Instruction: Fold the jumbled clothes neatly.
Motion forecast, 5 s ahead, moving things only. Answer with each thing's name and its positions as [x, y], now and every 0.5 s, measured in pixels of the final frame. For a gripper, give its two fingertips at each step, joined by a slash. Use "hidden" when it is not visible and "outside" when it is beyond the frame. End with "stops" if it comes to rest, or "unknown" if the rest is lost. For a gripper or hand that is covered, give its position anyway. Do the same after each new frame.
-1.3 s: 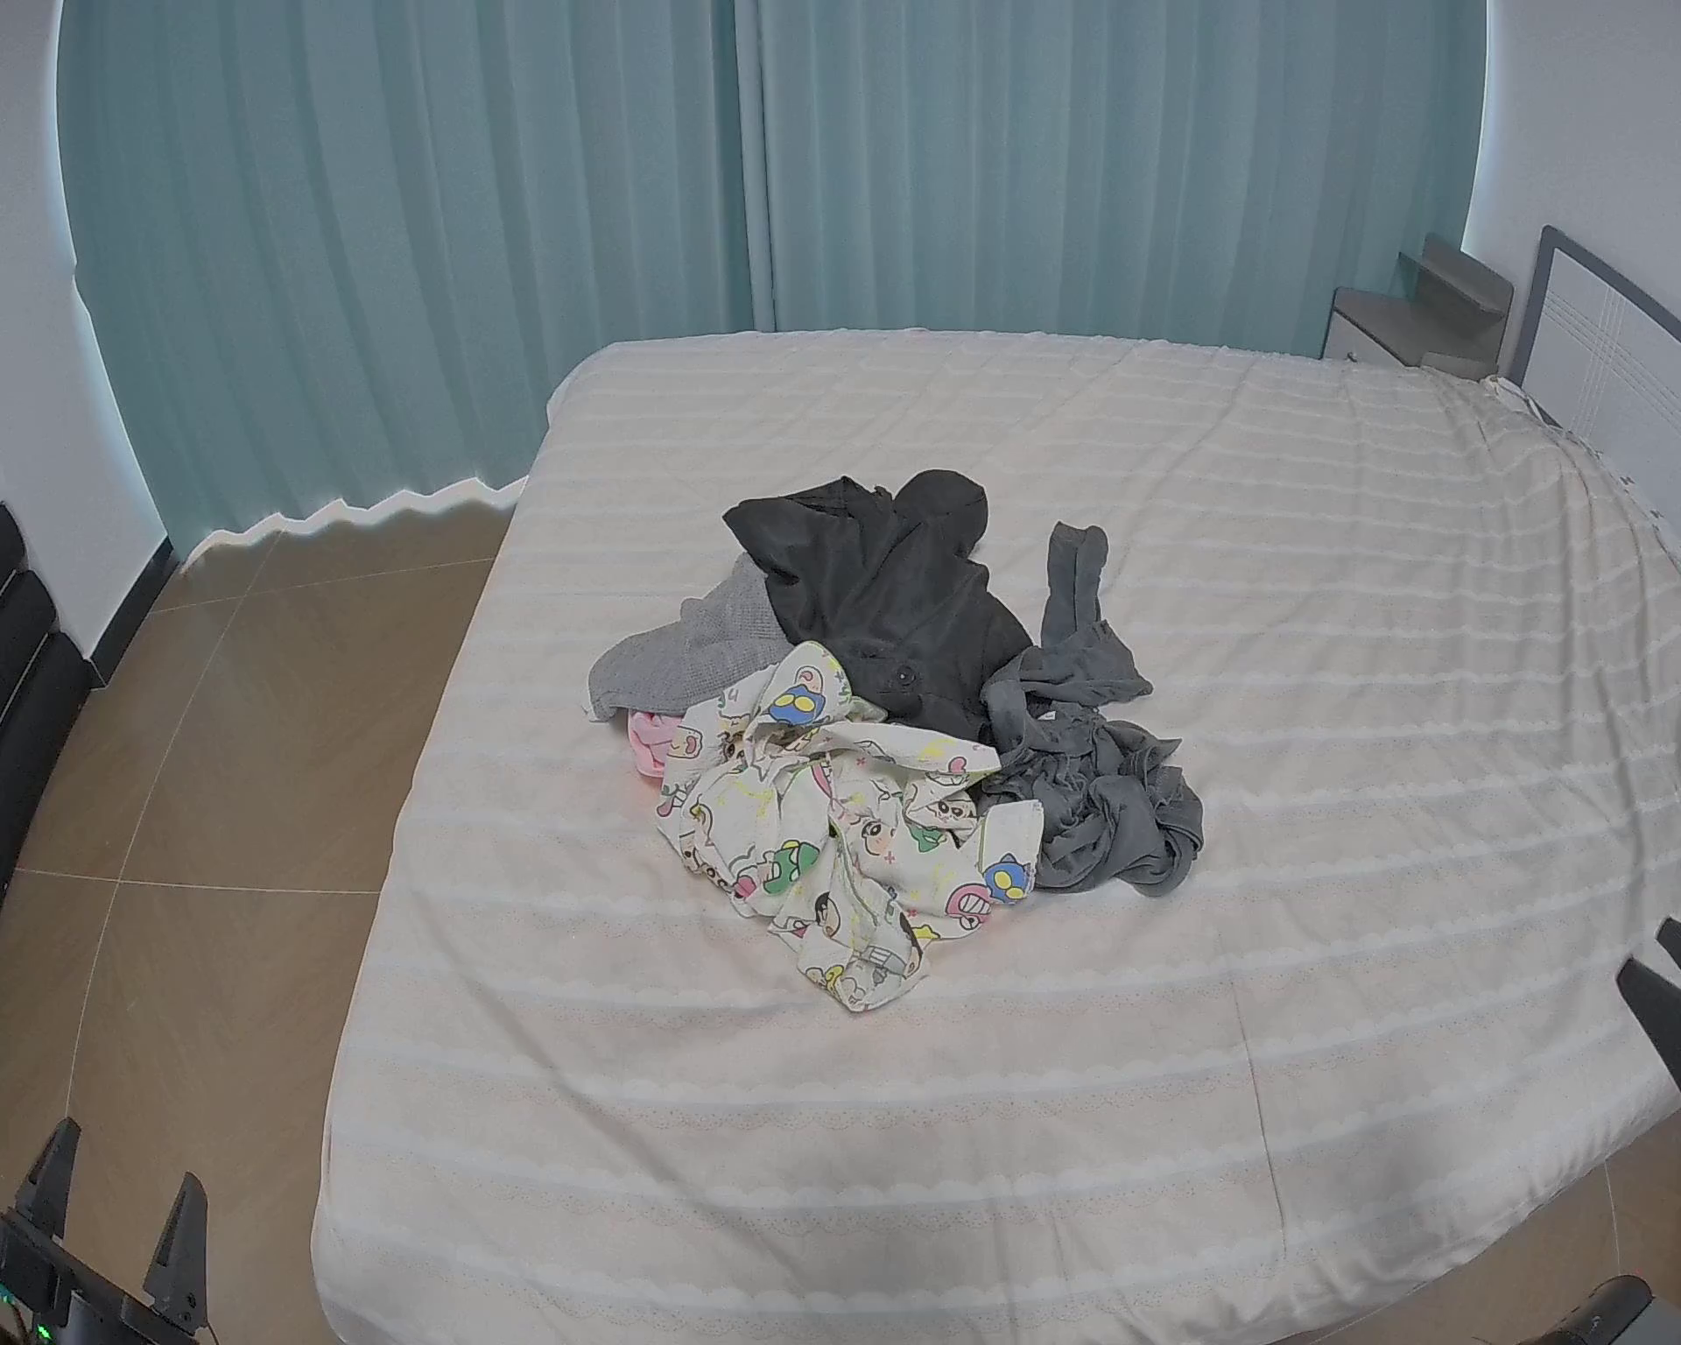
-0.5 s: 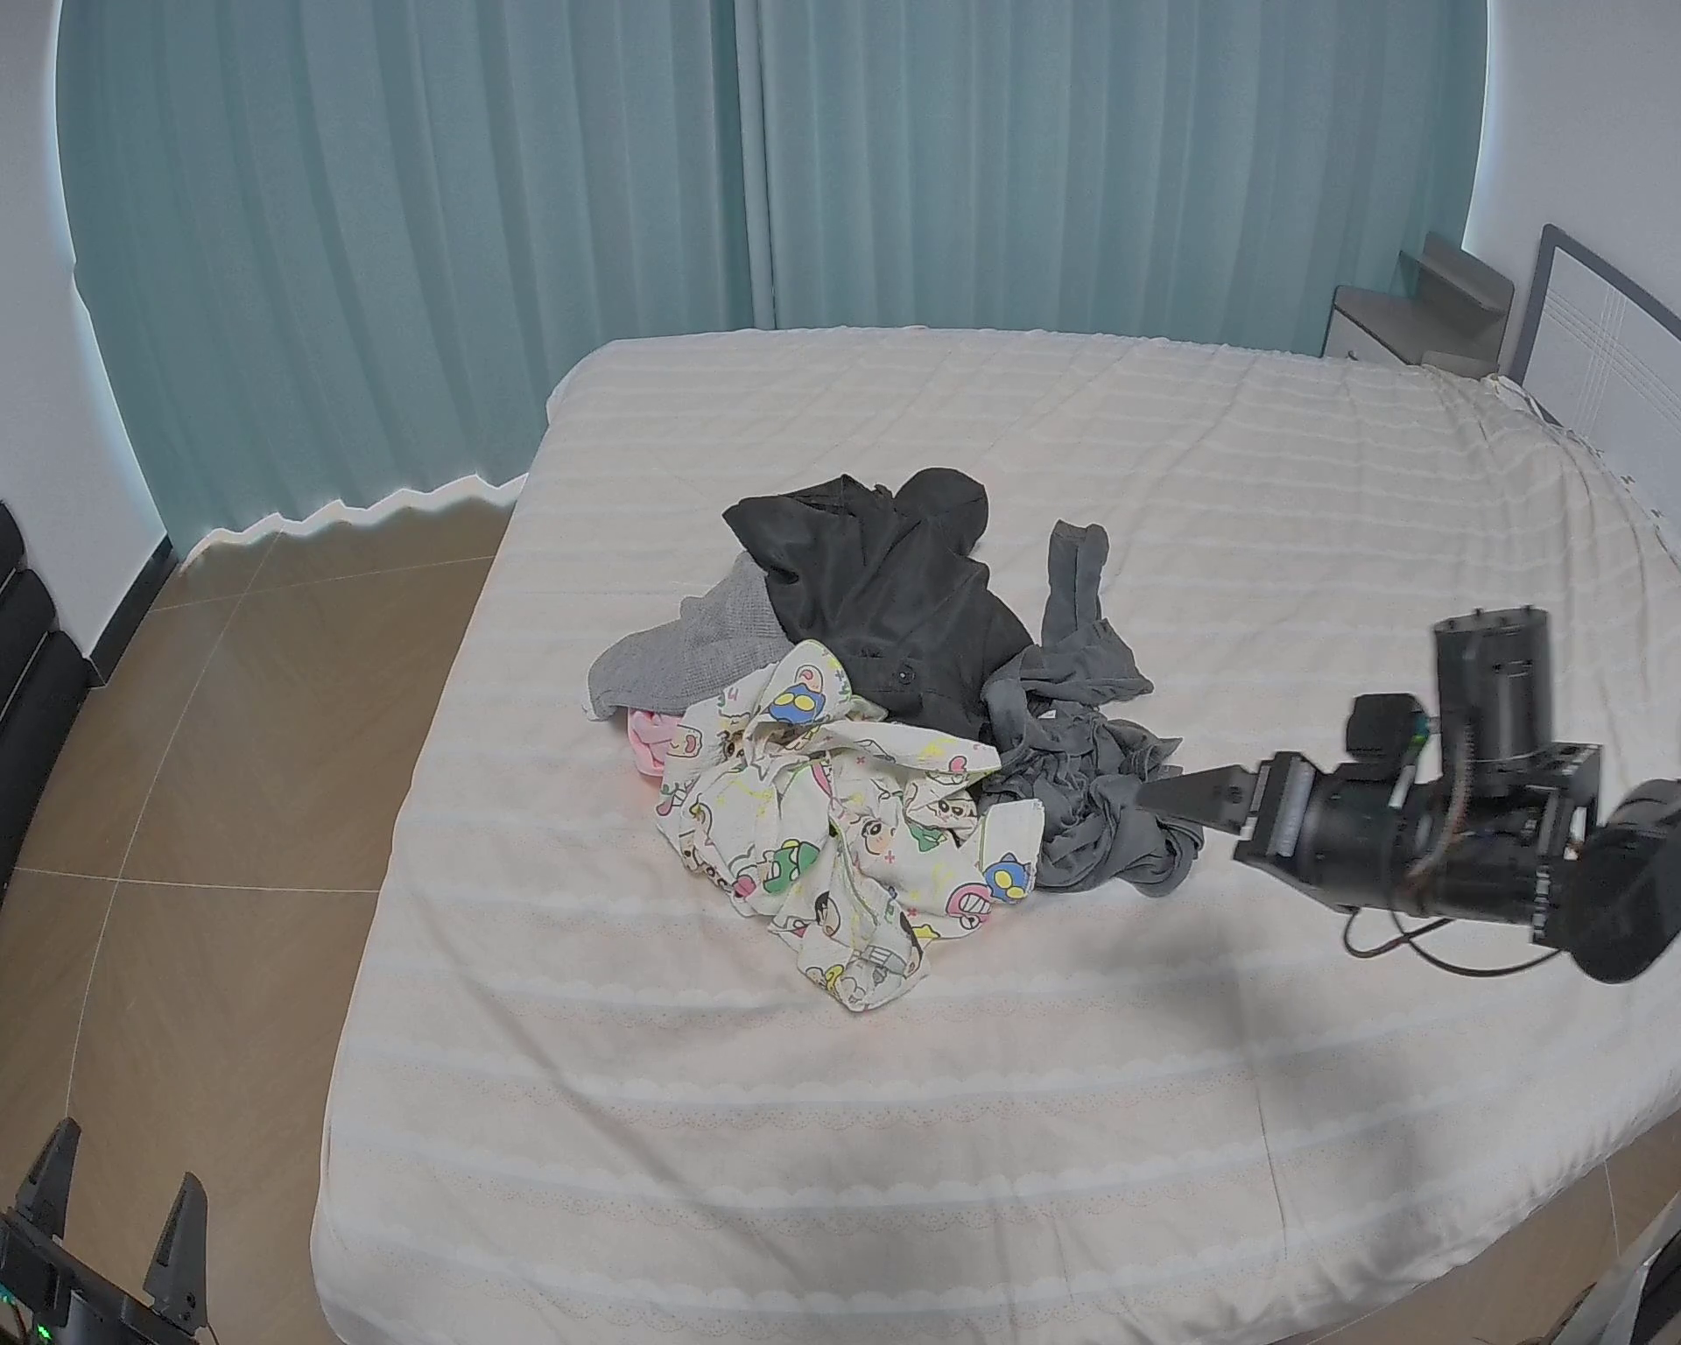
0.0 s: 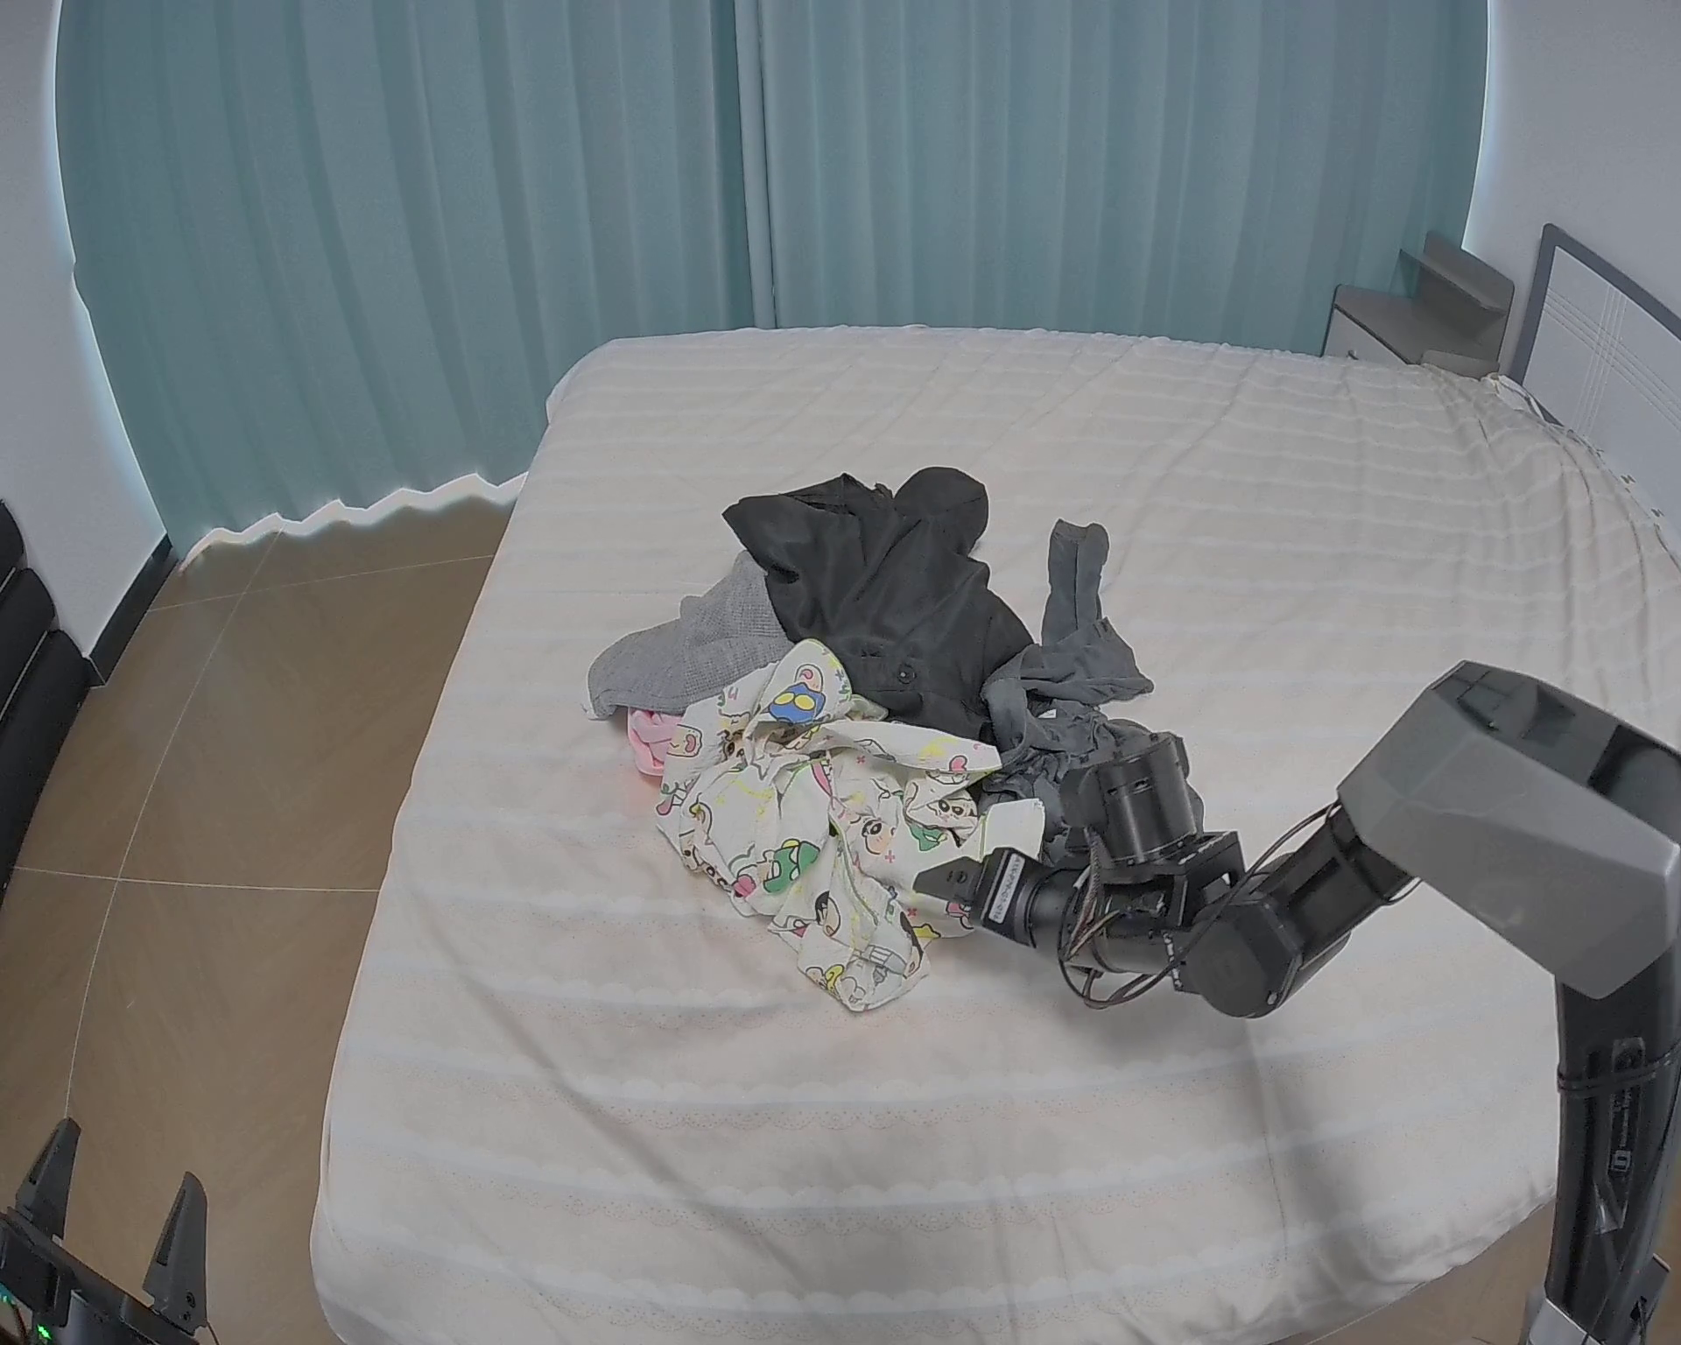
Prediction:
white cartoon-print pajama shirt: [835, 822] [835, 822] [835, 822] [835, 822] [843, 833] [846, 841] [863, 803] [885, 714] [871, 632] [835, 574] [775, 629]
robot's left gripper: [74, 1132]/[187, 1186] [74, 1132]/[187, 1186] [74, 1132]/[187, 1186] [74, 1132]/[187, 1186] [74, 1132]/[187, 1186] [73, 1132]/[187, 1187] [76, 1132]/[191, 1189] [45, 1101]/[143, 1161] [73, 1010]/[136, 1207] [349, 988]/[451, 1142] [472, 999]/[614, 1109]
robot's right gripper: [919, 871]/[1018, 920] [950, 855]/[1045, 906] [926, 809]/[1018, 858] [960, 855]/[965, 858] [997, 875]/[1002, 878] [1043, 719]/[1048, 723] [1069, 451]/[1072, 457] [986, 189]/[990, 199] outside outside outside

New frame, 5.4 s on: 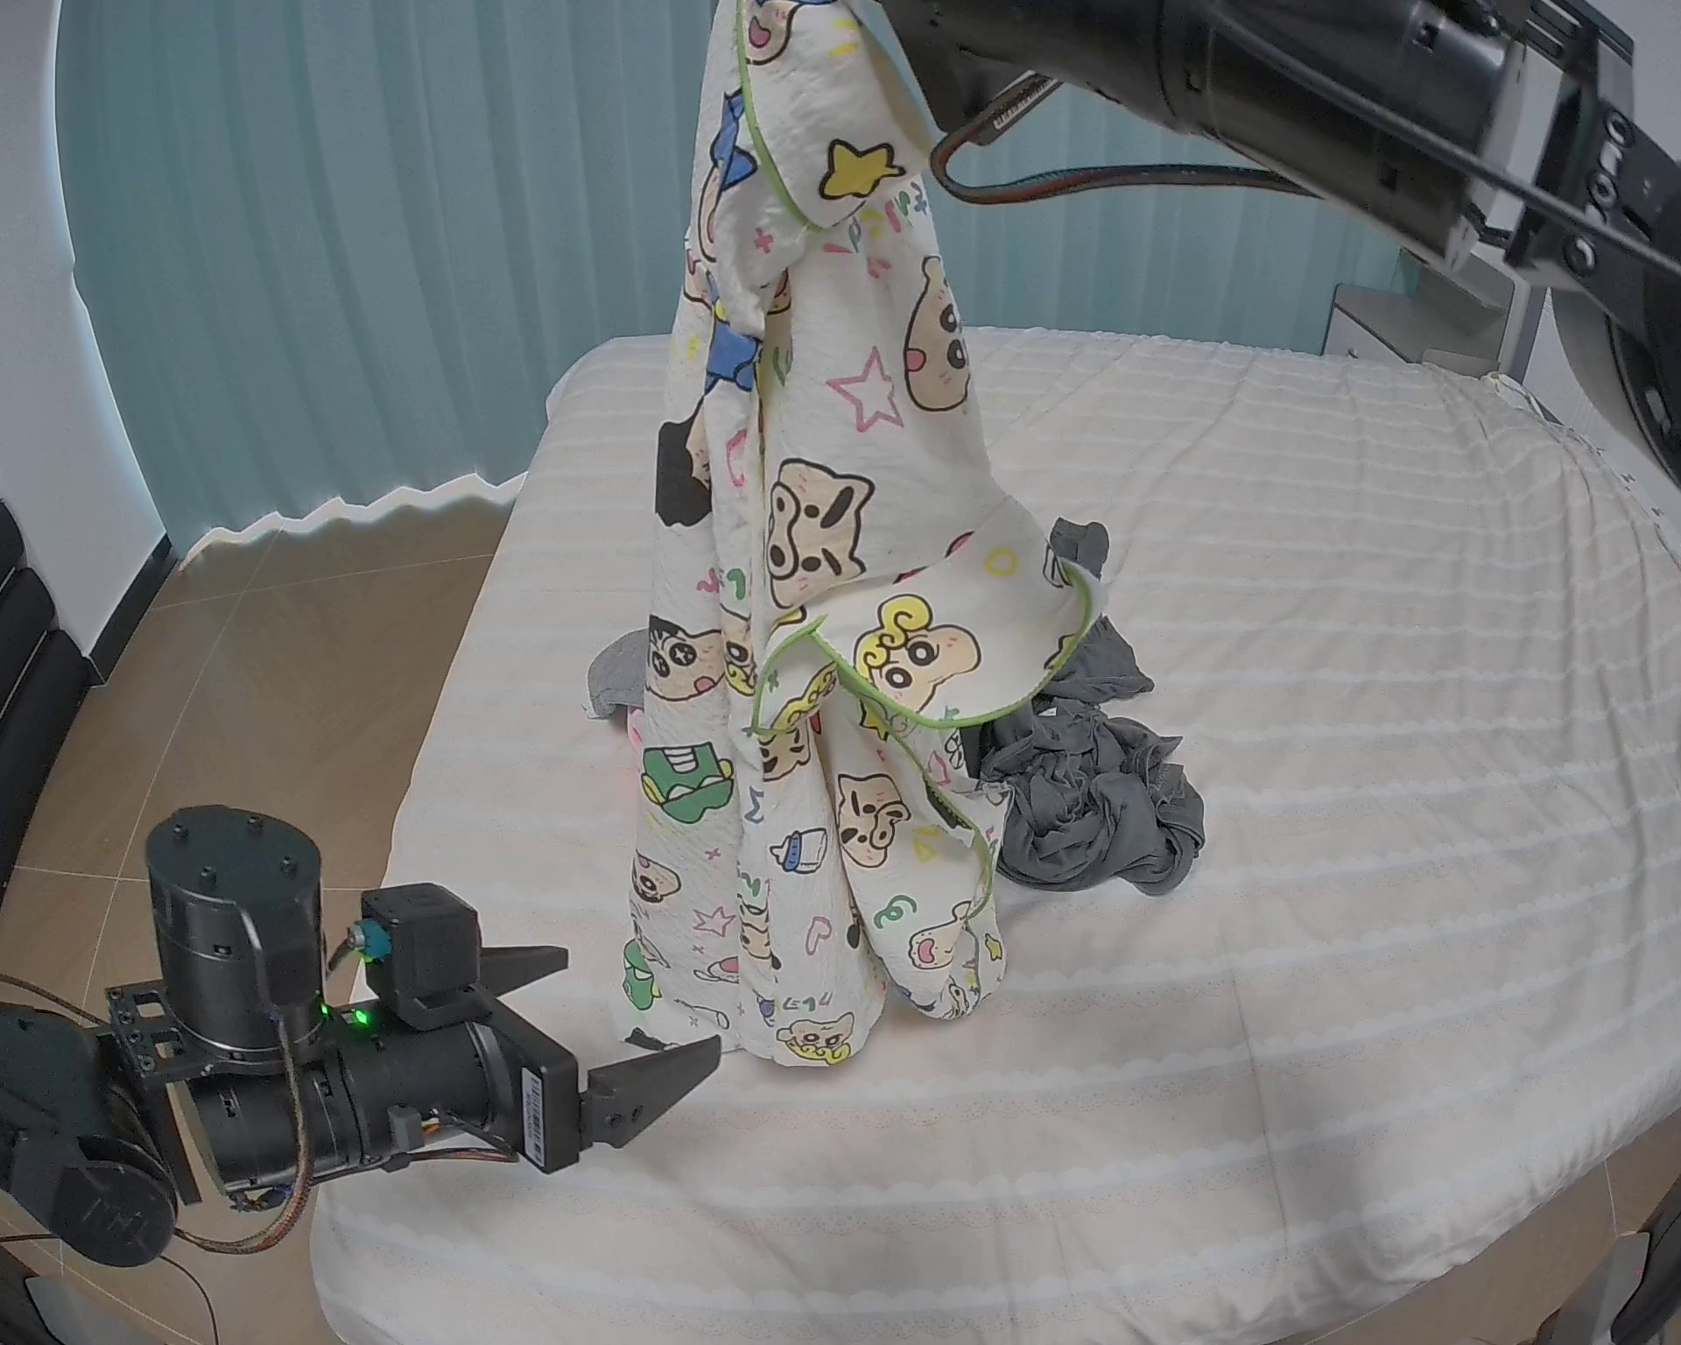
white cartoon-print pajama shirt: [827, 573] [818, 539] [839, 528] [879, 533] [919, 539] [967, 662] [880, 714] [794, 576] [817, 599] [814, 642] [834, 656]
robot's left gripper: [562, 960]/[706, 1044] [651, 957]/[791, 1032] [689, 943]/[825, 1004] [729, 923]/[856, 970] [797, 943]/[804, 944] [661, 985]/[667, 987] [348, 643]/[352, 641] [167, 276]/[172, 271] [200, 414]/[206, 410] [208, 457]/[213, 454] [203, 448]/[208, 444]
robot's right gripper: outside outside outside outside outside [1122, 62]/[1125, 71] [1280, 162]/[1283, 171] [1405, 10]/[1408, 19] [1406, 146]/[1408, 156] [1435, 157]/[1436, 167] [1464, 158]/[1465, 167]

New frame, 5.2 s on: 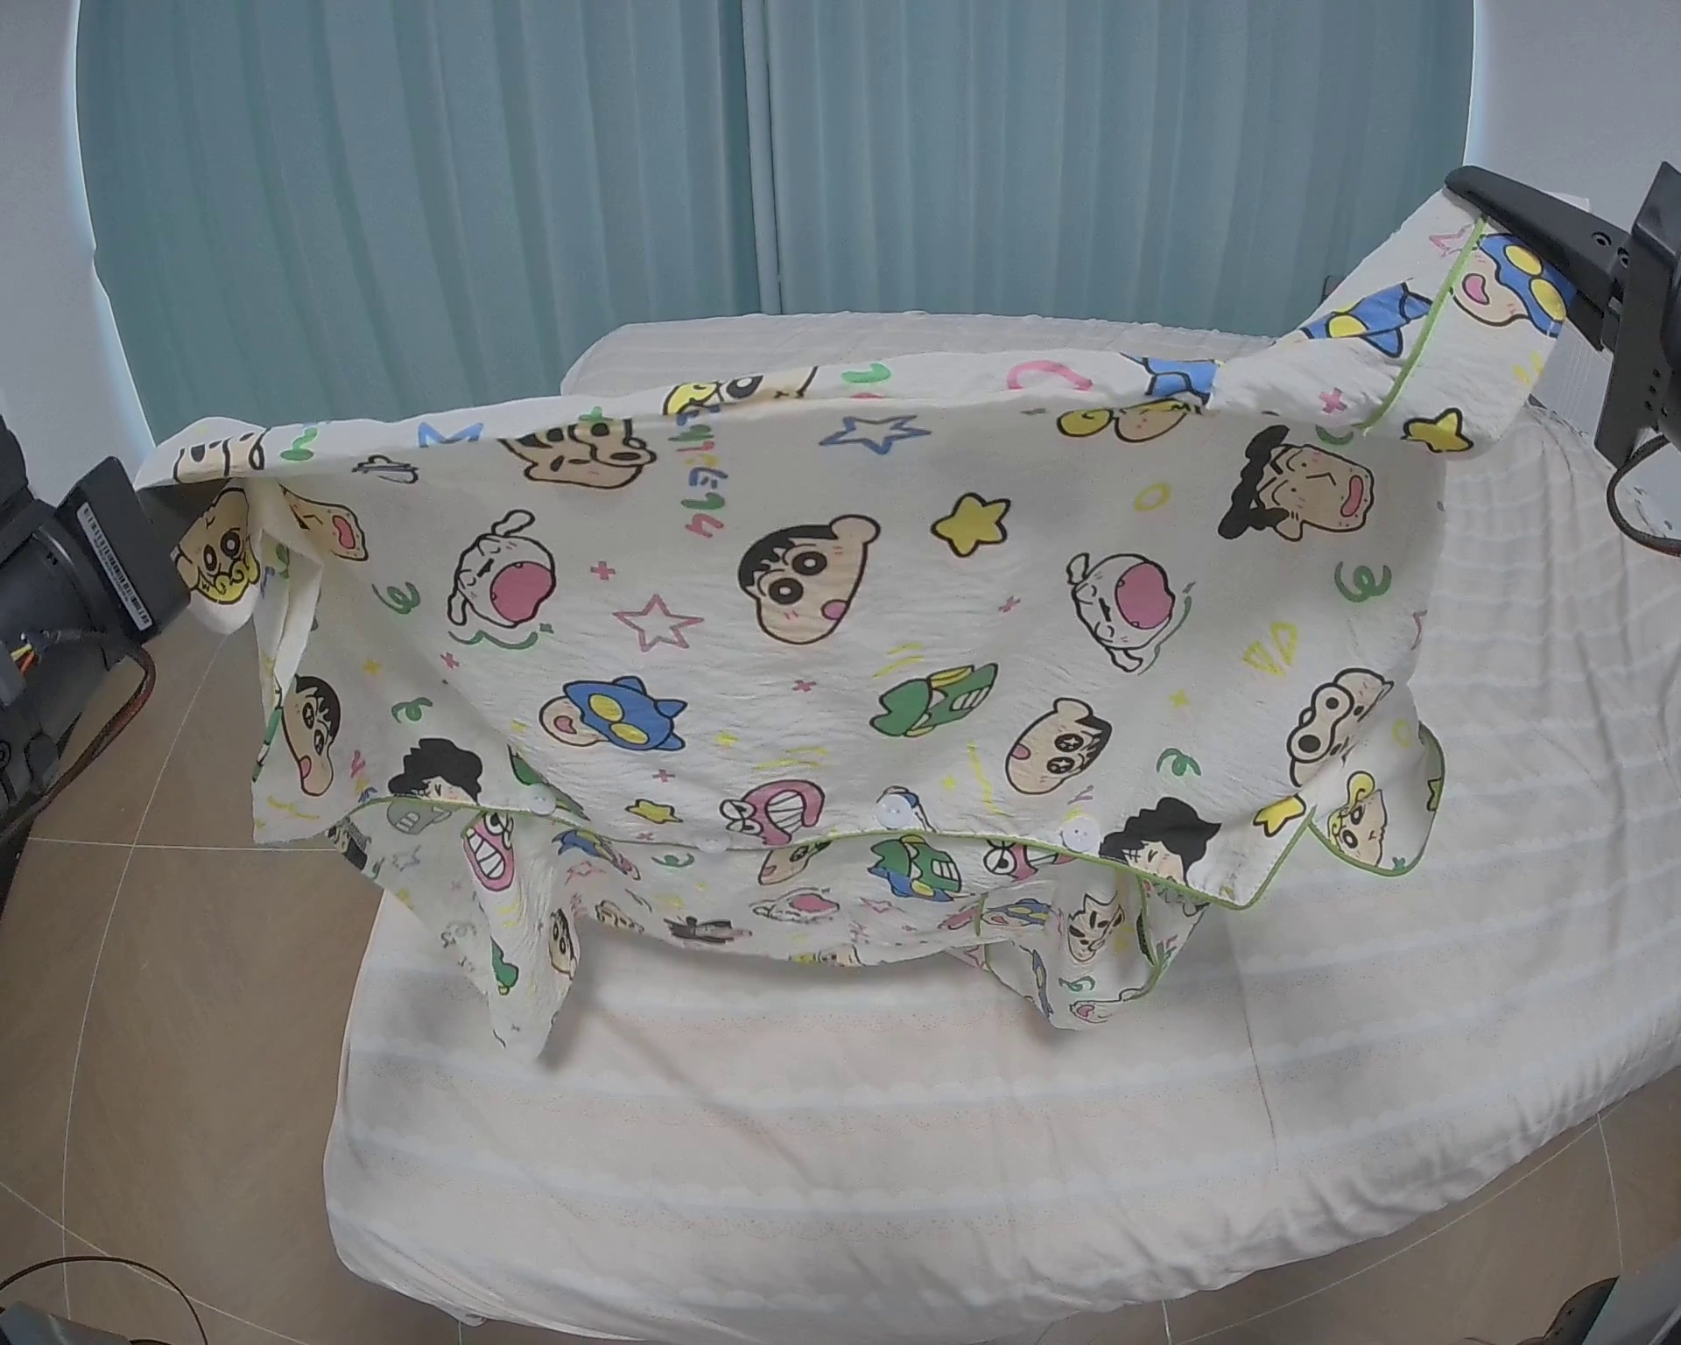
white cartoon-print pajama shirt: [840, 667] [840, 686] [855, 684] [870, 682] [888, 678] [895, 667] [919, 659] [939, 665] [950, 678] [956, 712] [942, 830]
robot's left gripper: [204, 456]/[209, 452] [219, 454]/[224, 450] [231, 453]/[236, 449] [216, 438]/[221, 434] [208, 433]/[213, 429] [204, 434]/[209, 430] [199, 436]/[204, 432] [210, 495]/[215, 491] [183, 533]/[188, 530] [190, 577]/[194, 575] [271, 665]/[277, 664]
robot's right gripper: [1461, 157]/[1462, 167] [1469, 163]/[1470, 173] [1519, 186]/[1520, 195] [1554, 174]/[1554, 183] [1572, 170]/[1573, 179] [1596, 155]/[1596, 164] [1625, 136]/[1625, 144] [1637, 146]/[1637, 155] [1662, 161]/[1661, 170] [1665, 185]/[1665, 193] [1589, 332]/[1590, 340]

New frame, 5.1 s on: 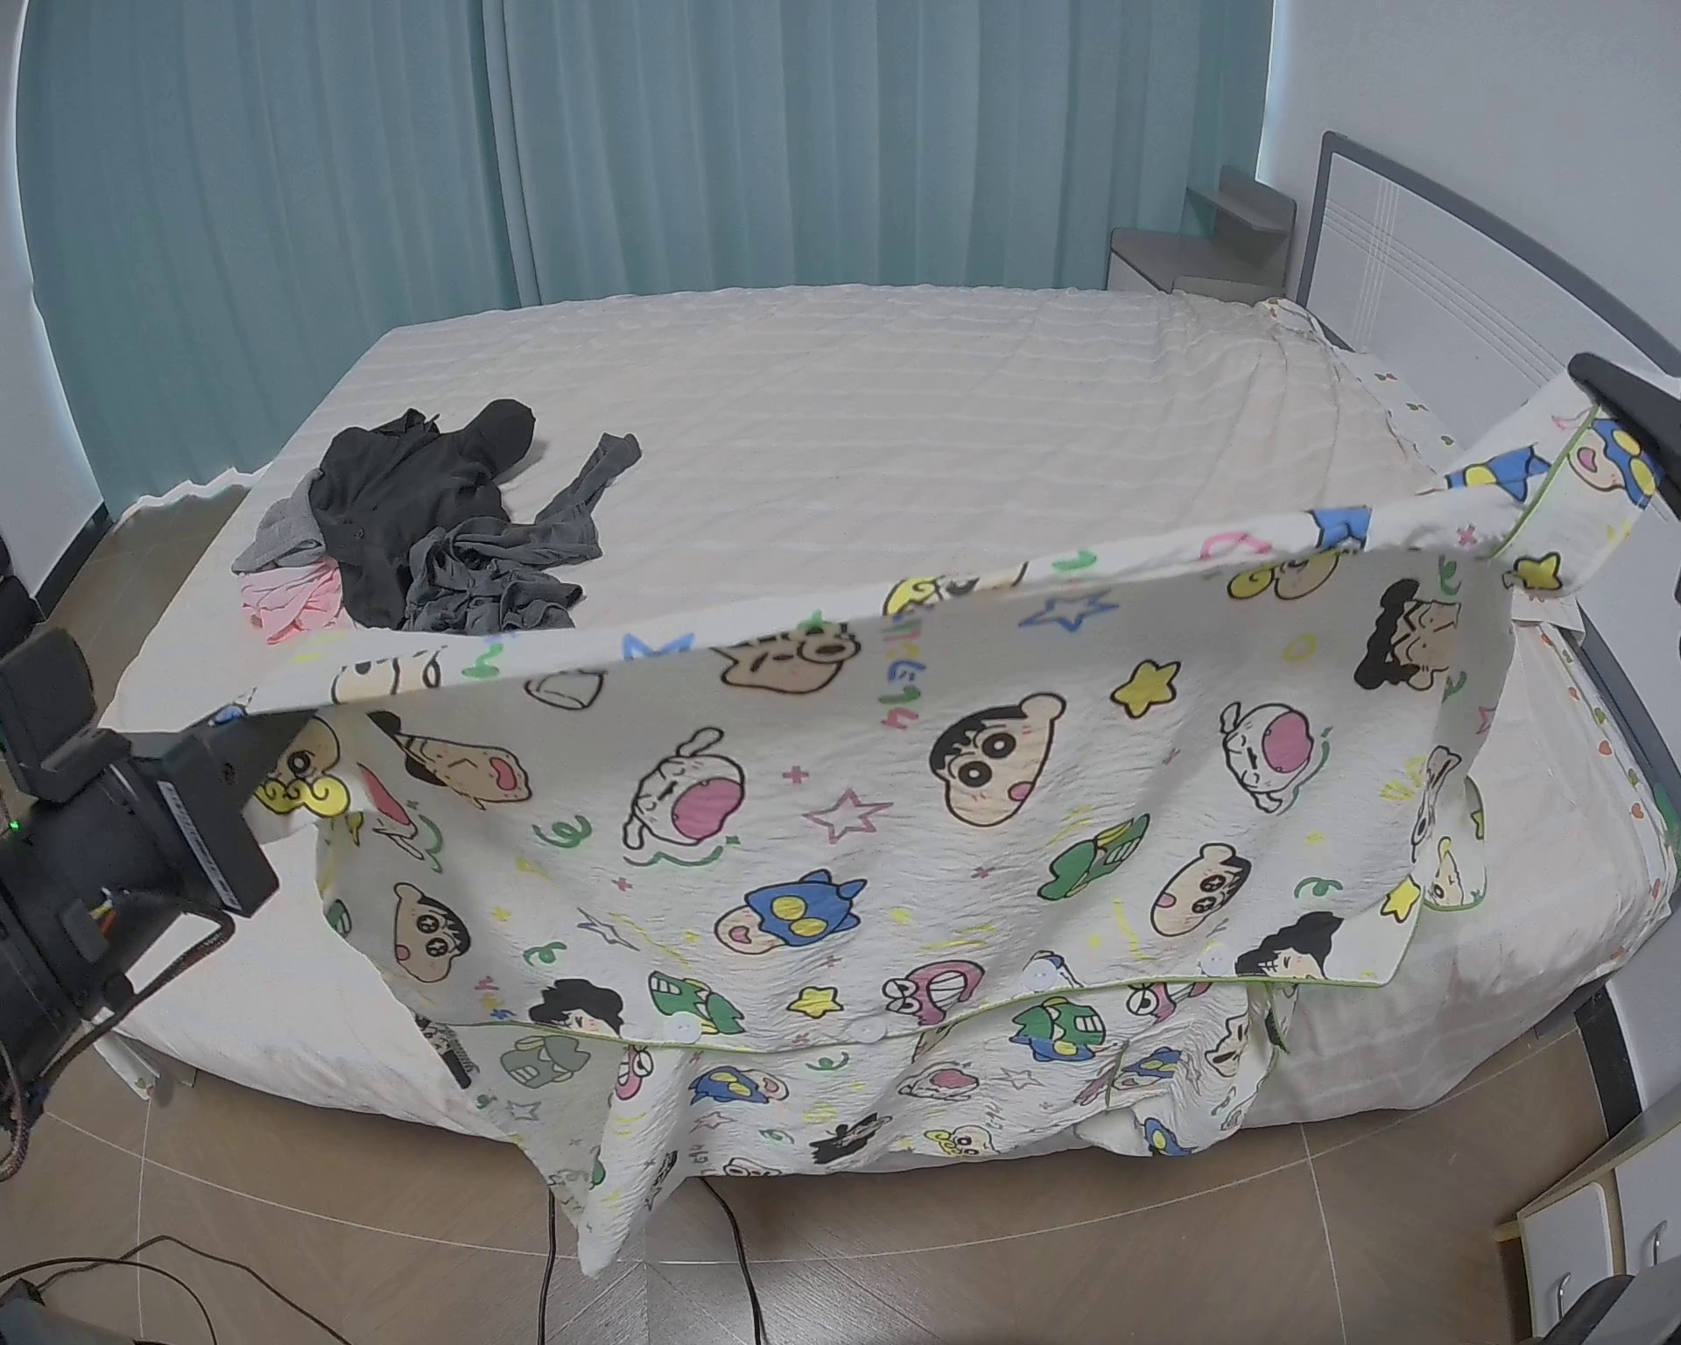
white cartoon-print pajama shirt: [940, 846] [968, 861] [975, 894] [956, 939] [944, 970] [941, 978] stops
robot's left gripper: [291, 685]/[297, 684] [402, 666]/[409, 665] [510, 623]/[517, 622] [589, 647]/[596, 646] [642, 703]/[648, 702] [635, 697]/[640, 695] [547, 703]/[647, 664] [466, 686]/[565, 635] [428, 710]/[533, 649] [425, 725]/[533, 663] [410, 786]/[521, 721]
robot's right gripper: [1579, 352]/[1579, 359] [1541, 402]/[1542, 409] [1481, 410]/[1483, 416] [1374, 493]/[1376, 497] [1290, 566]/[1293, 570] [1239, 587]/[1262, 614] [1236, 538]/[1270, 627] [1280, 457]/[1274, 567] [1301, 572]/[1288, 681] [1276, 703]/[1297, 811] [1228, 591]/[1263, 709]

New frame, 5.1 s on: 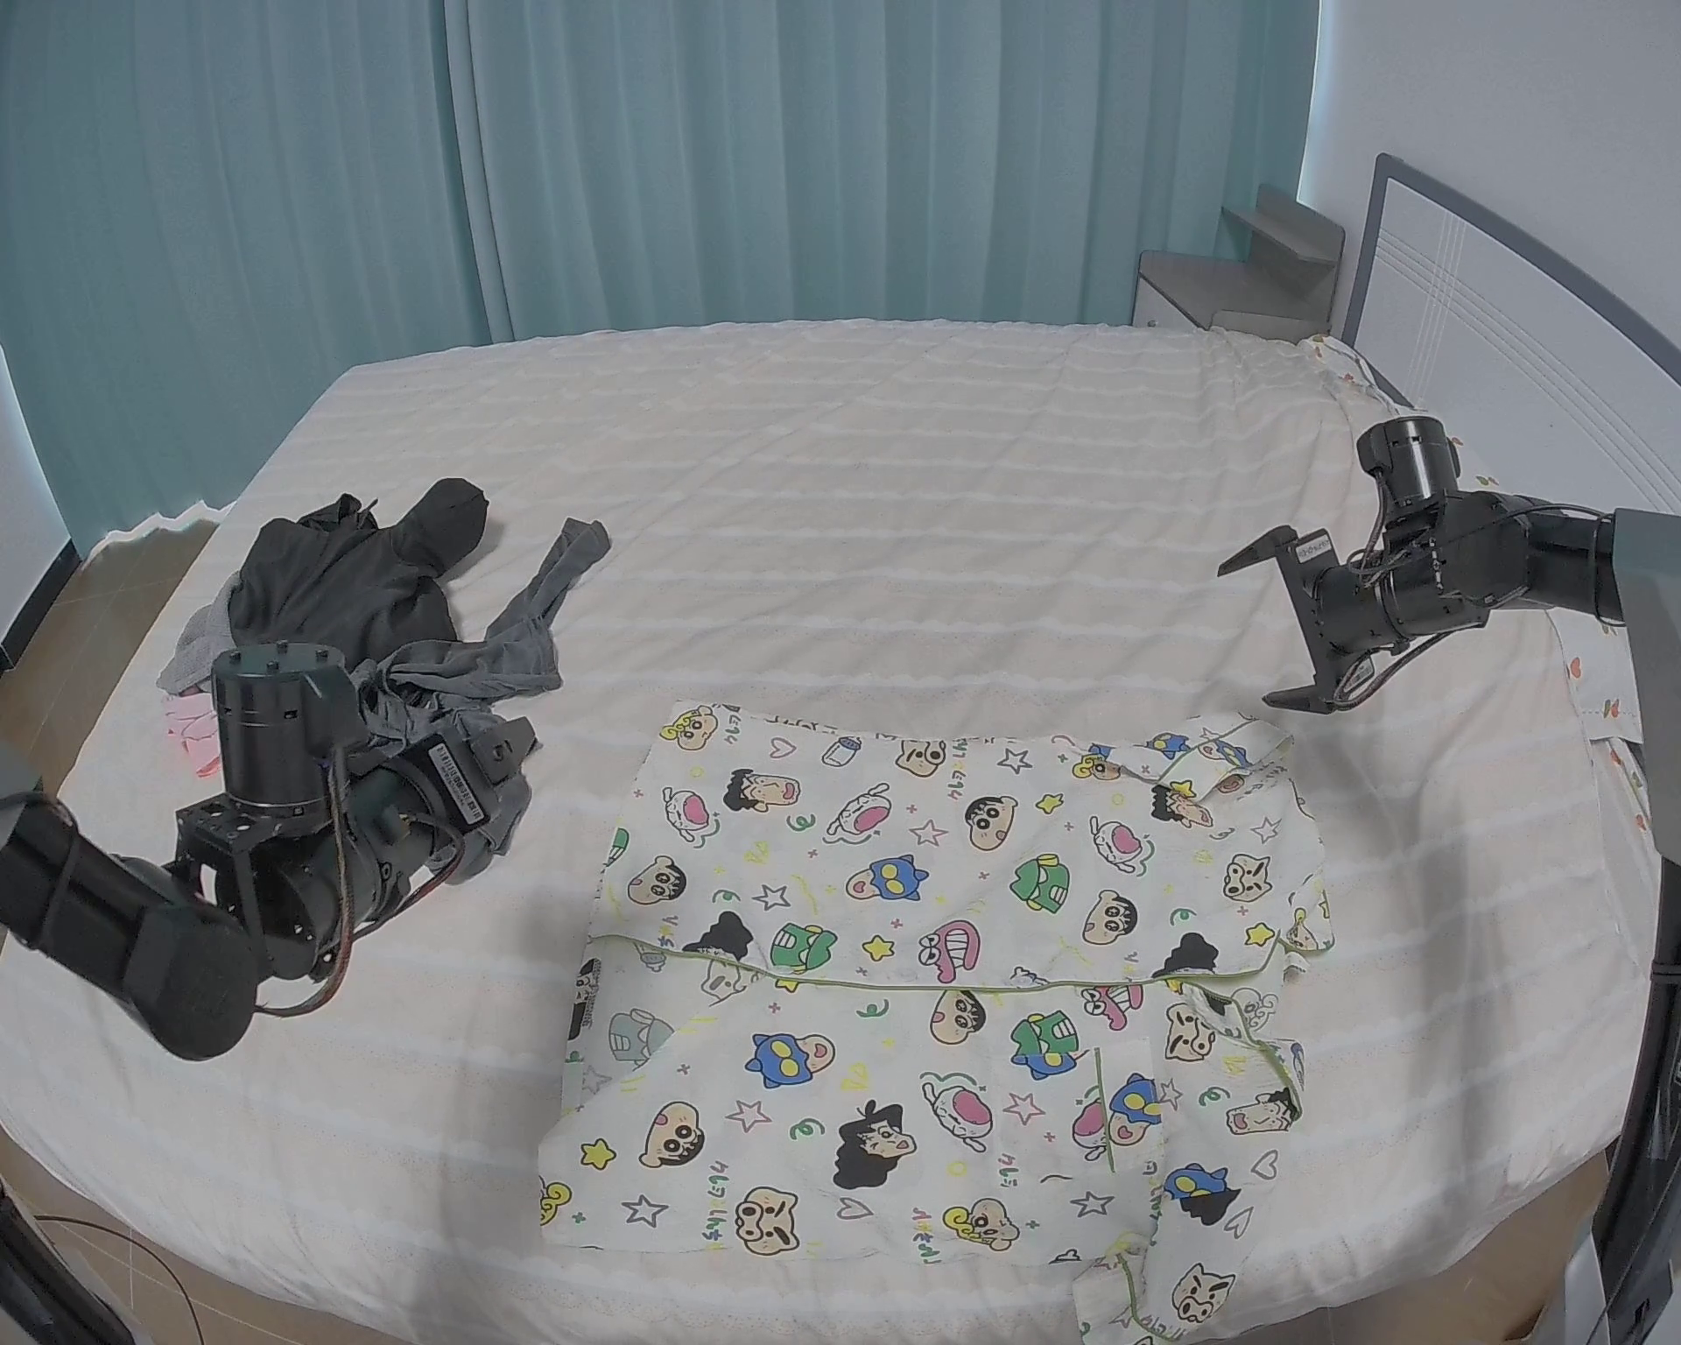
robot's left gripper: [401, 794]/[513, 728] [385, 877]/[496, 821] [376, 1043]/[485, 1018] [372, 1128]/[475, 1114] stops
robot's right gripper: [1222, 564]/[1264, 683] [1297, 660]/[1356, 763] [1382, 1013]/[1438, 1035] [1314, 981]/[1361, 1022] [1253, 968]/[1308, 1013] [1242, 975]/[1291, 1013] [1262, 999]/[1265, 1001] [1318, 955]/[1322, 957] [1376, 934]/[1380, 935] [1325, 948]/[1396, 967] [1327, 956]/[1388, 991]

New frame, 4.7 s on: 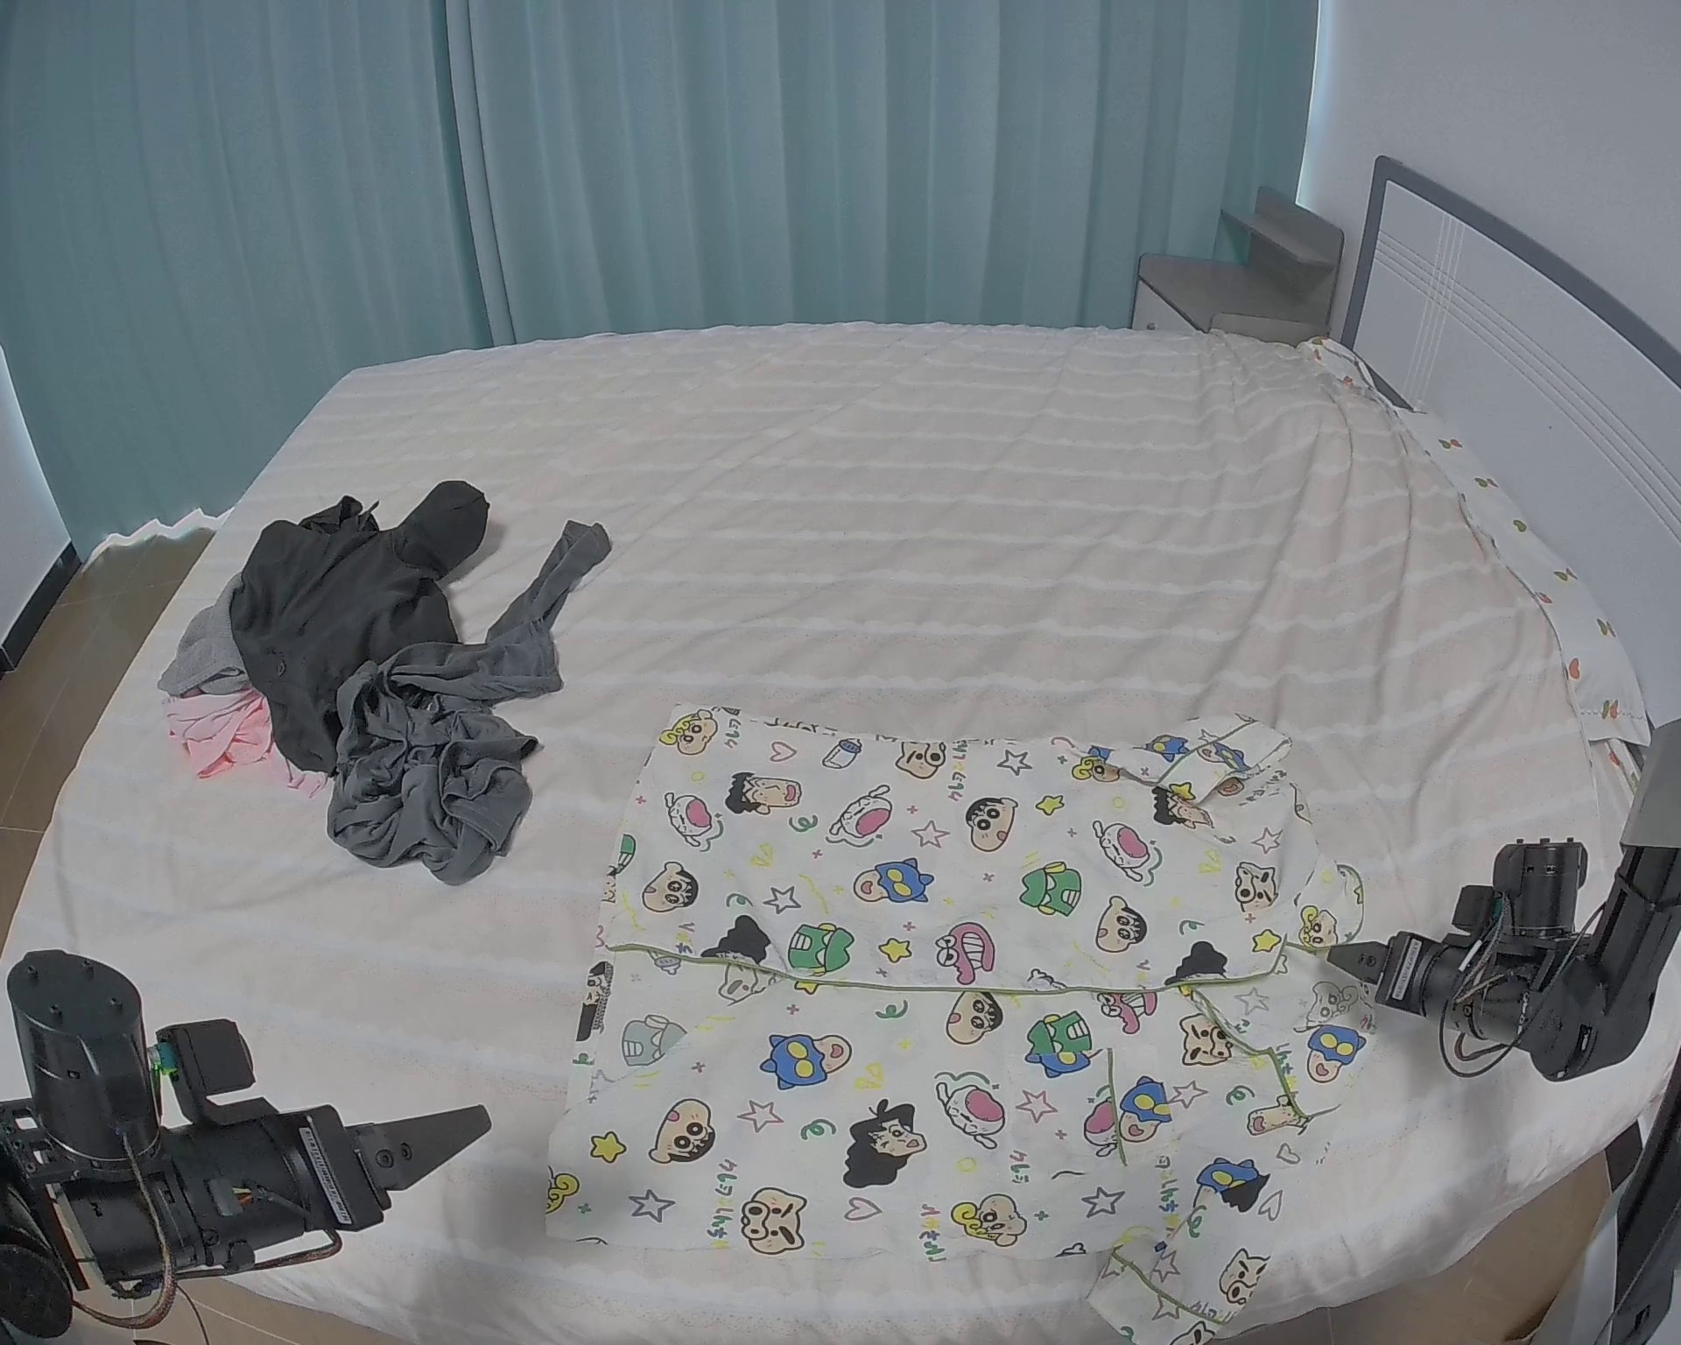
robot's left gripper: [373, 1133]/[475, 1119] [374, 1133]/[475, 1120] [375, 1135]/[477, 1121] [376, 1136]/[478, 1122] [376, 1137]/[478, 1123] [409, 1081]/[517, 1052] [549, 1070]/[665, 1006] [578, 1081]/[692, 1028] [615, 1084]/[729, 1029] [644, 1110]/[766, 1063] [698, 1078]/[806, 1001]
robot's right gripper: [1336, 942]/[1413, 968] [1325, 961]/[1382, 999] [1334, 960]/[1359, 983] [1357, 965]/[1359, 967] [1394, 959]/[1397, 961] [1391, 910]/[1437, 968] [1394, 884]/[1424, 953] [1376, 924]/[1403, 995] stops

